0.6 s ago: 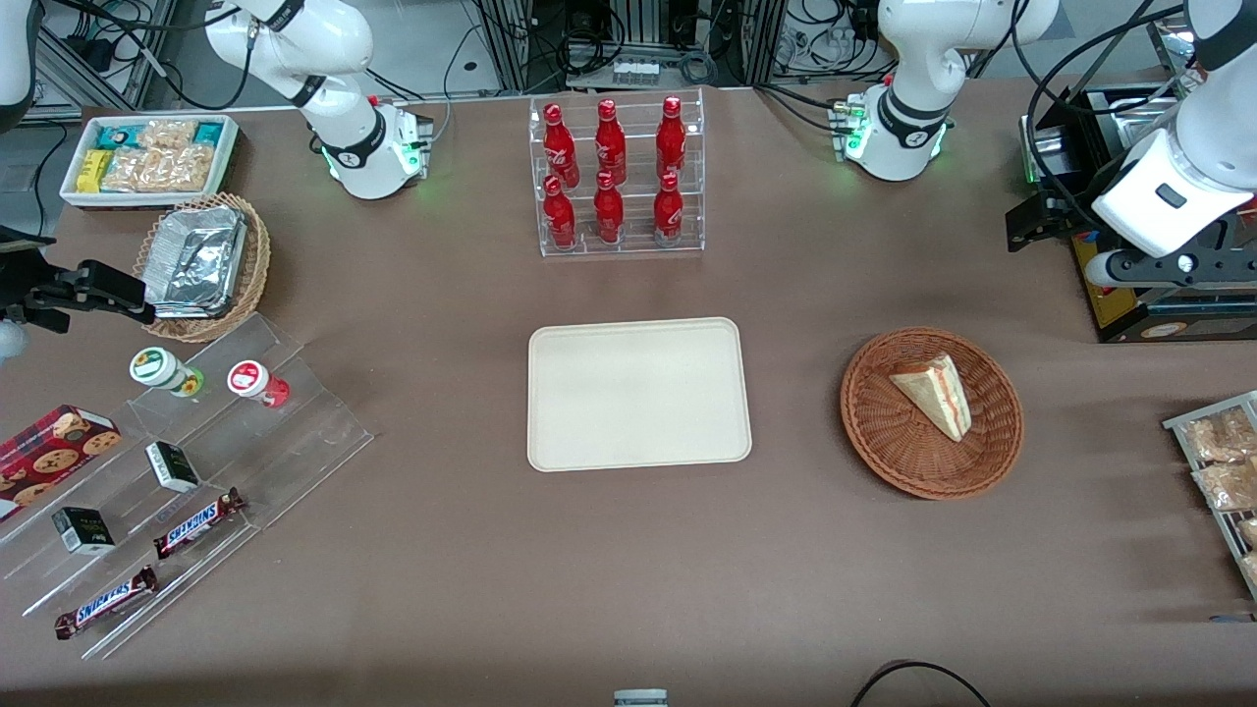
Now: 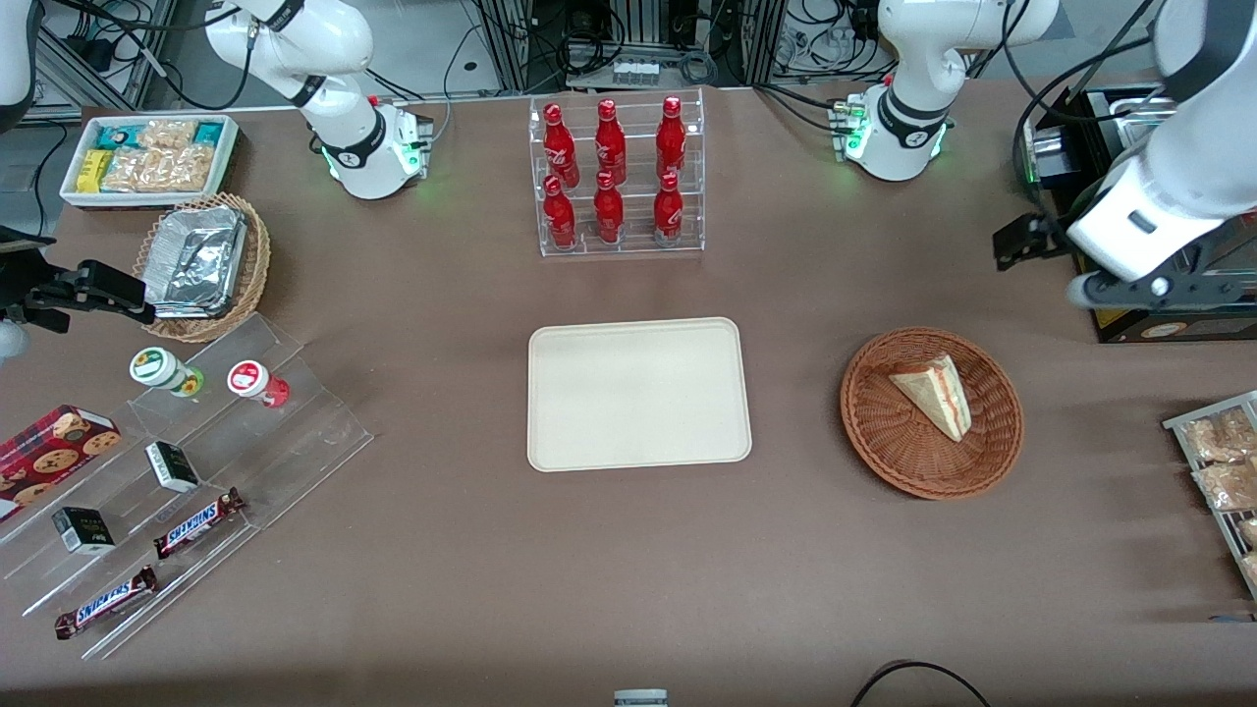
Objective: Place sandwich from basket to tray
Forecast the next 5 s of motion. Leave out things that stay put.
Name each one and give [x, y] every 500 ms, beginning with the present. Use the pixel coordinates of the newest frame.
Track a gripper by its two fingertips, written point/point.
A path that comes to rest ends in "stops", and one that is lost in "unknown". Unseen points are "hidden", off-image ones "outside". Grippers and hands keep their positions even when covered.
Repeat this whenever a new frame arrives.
triangular sandwich: [935, 395] [935, 395] [935, 395] [935, 395] [935, 395] [935, 395] [935, 395] [935, 395] [929, 388] [909, 381] [817, 384]
gripper: [1002, 264]/[1082, 264] [955, 326]/[1025, 325] [923, 369]/[984, 362] [915, 380]/[970, 364] [936, 390]/[982, 360] [939, 394]/[978, 360] [930, 393]/[966, 358] [922, 396]/[954, 361] [931, 378]/[943, 365] [912, 360]/[920, 354] [815, 358]/[825, 355]

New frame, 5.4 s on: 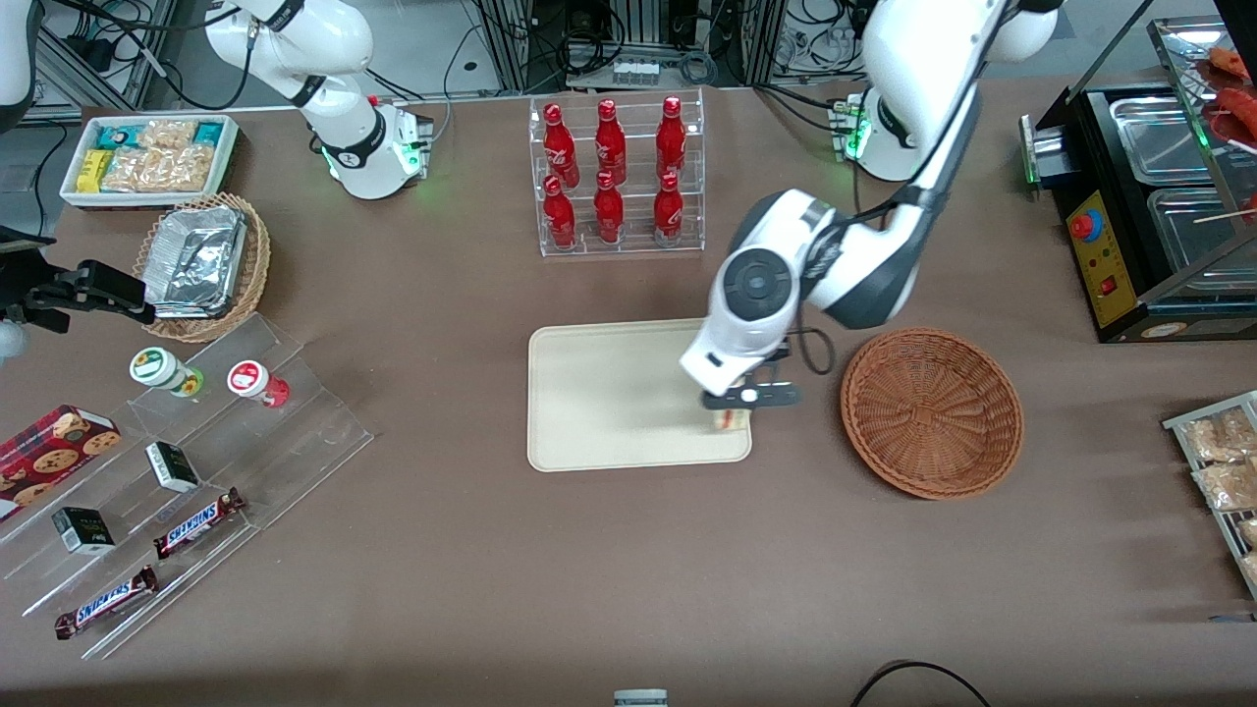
triangular sandwich: [725, 391] [692, 392] [659, 392] [628, 393] stops
gripper: [734, 364]/[744, 363] [655, 362]/[664, 361] [633, 371]/[642, 369] [625, 373]/[633, 372] [619, 373]/[627, 371] [601, 378]/[639, 370] [590, 374]/[646, 363] [635, 377]/[696, 360] [740, 394]/[806, 381] [864, 362]/[934, 361] [962, 312]/[1036, 313]

